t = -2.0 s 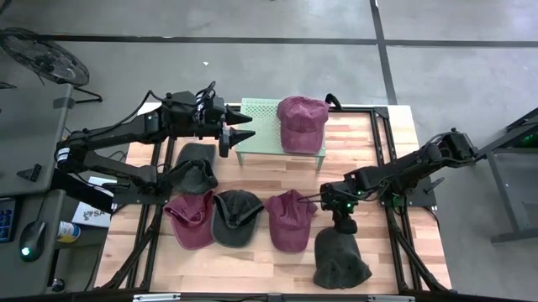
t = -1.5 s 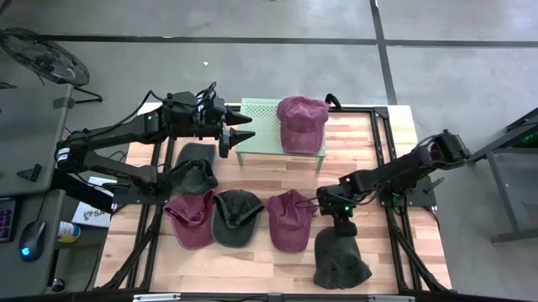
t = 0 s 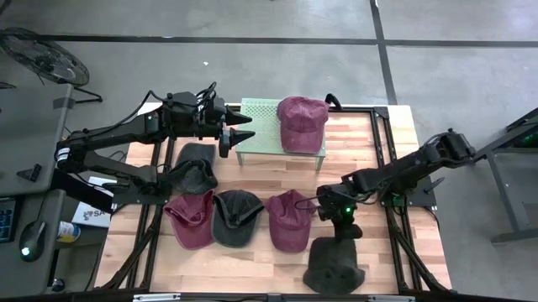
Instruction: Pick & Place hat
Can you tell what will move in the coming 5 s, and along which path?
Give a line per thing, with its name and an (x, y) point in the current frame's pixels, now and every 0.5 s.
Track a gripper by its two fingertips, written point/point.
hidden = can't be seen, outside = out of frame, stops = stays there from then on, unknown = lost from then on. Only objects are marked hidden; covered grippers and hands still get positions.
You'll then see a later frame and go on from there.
black baseball cap: (334, 266) (311, 251) (292, 229) (284, 188) (286, 136) (293, 89) (302, 81) (298, 82) (294, 85) (293, 89) (295, 102)
robot's left gripper: (252, 121)/(255, 133) (253, 121)/(255, 132) (255, 114)/(256, 127) (256, 105)/(257, 119) (261, 87)/(263, 105) (260, 80)/(265, 97) (263, 86)/(266, 104) (265, 93)/(267, 112) (264, 89)/(267, 106) (266, 96)/(266, 98) (266, 101)/(267, 103)
robot's right gripper: (335, 242)/(335, 242) (330, 238)/(330, 238) (325, 215)/(324, 215) (322, 186)/(321, 185) (327, 137)/(328, 137) (332, 113)/(333, 112) (336, 106)/(336, 105) (336, 106)/(336, 105) (333, 111)/(333, 110) (331, 114)/(332, 113) (332, 121)/(336, 115)

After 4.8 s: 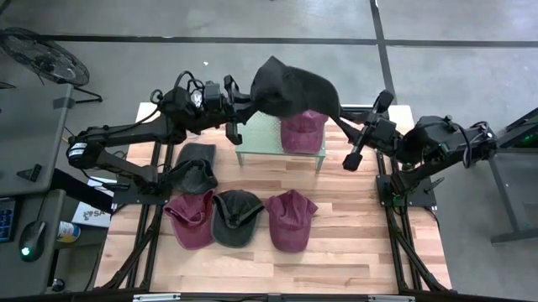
black baseball cap: (293, 90) (280, 123) (275, 147) (284, 164) (293, 179) (298, 189) (294, 195) (288, 204) (286, 201) (286, 194) (291, 188)
robot's left gripper: (266, 98)/(266, 100) (268, 112)/(268, 113) (268, 131)/(268, 133) (273, 149)/(273, 151) (285, 169)/(285, 170) (291, 175)/(291, 177) (287, 186)/(286, 188) (287, 185)/(287, 187) (288, 180)/(288, 183) (284, 173)/(283, 177) (275, 152)/(274, 172)
robot's right gripper: (331, 116)/(333, 113) (338, 128)/(343, 118) (325, 154)/(327, 143) (321, 165)/(322, 153) (321, 176)/(320, 164) (310, 182)/(309, 163) (304, 181)/(302, 161) (296, 198)/(291, 181) (296, 195)/(295, 192) (293, 187)/(293, 187) (292, 182)/(292, 181)

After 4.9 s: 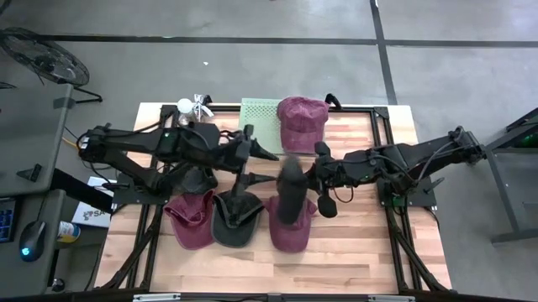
black baseball cap: (291, 190) (290, 180) (300, 164) (313, 179) (320, 207) (321, 211) (320, 211) (317, 212) (316, 211) (315, 210) (317, 206)
robot's left gripper: (279, 159)/(277, 177) (267, 141)/(269, 161) (273, 146)/(276, 163) (283, 149)/(287, 165) (293, 155)/(291, 171) (305, 159)/(299, 175) (308, 161)/(300, 177) (309, 163)/(301, 179) (311, 172)/(301, 188) (308, 179)/(302, 189) (305, 184)/(304, 187)
robot's right gripper: (292, 182)/(292, 182) (293, 171)/(293, 171) (305, 153)/(305, 153) (318, 170)/(318, 170) (324, 199)/(324, 199) (326, 203)/(326, 203) (326, 203)/(326, 203) (323, 205)/(323, 205) (322, 204)/(322, 204) (320, 199)/(320, 199) (319, 193)/(319, 193)

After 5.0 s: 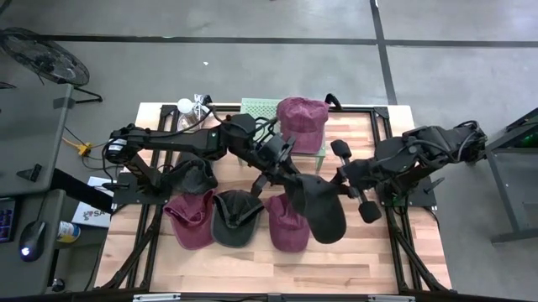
black baseball cap: (317, 206) (311, 194) (280, 175) (258, 164) (256, 139) (259, 142) (263, 136) (261, 125) (256, 132) stops
robot's left gripper: (305, 184)/(304, 187) (303, 180)/(302, 182) (281, 168)/(281, 170) (260, 145)/(260, 147) (257, 132)/(257, 134) (259, 131)/(259, 133) (263, 125)/(263, 127) (262, 113)/(262, 115) (260, 116)/(260, 118) (264, 114)/(263, 116) (263, 111)/(263, 114)
robot's right gripper: (319, 193)/(319, 193) (320, 187)/(319, 183) (323, 175)/(323, 167) (322, 170)/(323, 162) (322, 165)/(323, 157) (322, 162)/(323, 153) (320, 154)/(323, 146) (312, 152)/(314, 144) stops

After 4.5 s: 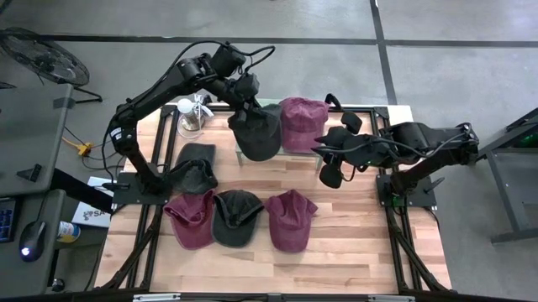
black baseball cap: (258, 133) (259, 129) (259, 126) (260, 124) stops
robot's left gripper: (264, 114)/(263, 116) (263, 111)/(263, 114) (266, 102)/(266, 105) (269, 105)/(269, 108) (274, 101)/(274, 105) (271, 99)/(272, 108) (267, 100)/(268, 109) (262, 95)/(264, 104) (260, 92)/(263, 102) (255, 101)/(258, 112) (253, 118)/(255, 128)
robot's right gripper: (312, 148)/(315, 141) (312, 148)/(315, 141) (312, 148)/(315, 141) (312, 148)/(315, 141) (312, 147)/(315, 140) (312, 148)/(315, 141) (312, 148)/(315, 141) (312, 148)/(315, 141) (312, 148)/(315, 141) (311, 169)/(314, 162) (302, 198)/(303, 191)

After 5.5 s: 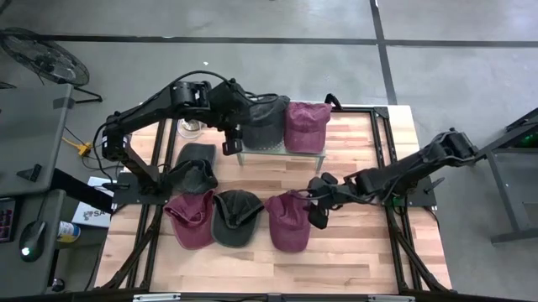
maroon baseball cap: (290, 220) (290, 220) (290, 220) (290, 220) (290, 221) (291, 212) (293, 201) (292, 186) (294, 163) (296, 153) (293, 154)
robot's left gripper: (245, 125)/(247, 135) (243, 124)/(245, 135) (243, 124)/(245, 134) (243, 123)/(246, 133) (243, 123)/(246, 133) (243, 123)/(246, 133) (243, 124)/(246, 134) (243, 124)/(246, 134) (255, 117)/(259, 127) (270, 115)/(273, 125) (279, 124)/(278, 135)
robot's right gripper: (302, 209)/(305, 199) (299, 202)/(304, 191) (298, 203)/(302, 192) (296, 206)/(300, 196) (298, 204)/(299, 201) (293, 207)/(293, 207) (296, 202)/(296, 202) (300, 173)/(300, 173) (301, 152)/(301, 152) (303, 143)/(303, 143) (304, 144)/(304, 144)

